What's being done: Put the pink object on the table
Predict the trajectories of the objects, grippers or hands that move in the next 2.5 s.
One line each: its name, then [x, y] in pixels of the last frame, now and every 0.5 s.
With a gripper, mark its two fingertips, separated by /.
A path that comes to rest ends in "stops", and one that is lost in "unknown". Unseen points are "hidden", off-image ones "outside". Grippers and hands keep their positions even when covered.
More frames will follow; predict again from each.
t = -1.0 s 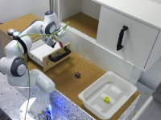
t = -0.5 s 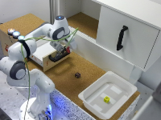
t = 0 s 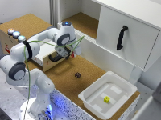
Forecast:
pink block: [72, 54] [79, 60] [84, 66] [88, 72] [90, 75] [92, 78]
gripper: [75, 53]/[73, 51] [81, 59]/[79, 57] [88, 65]/[85, 63] [91, 71]/[88, 69] [93, 74]/[90, 72] [94, 76]/[91, 73]

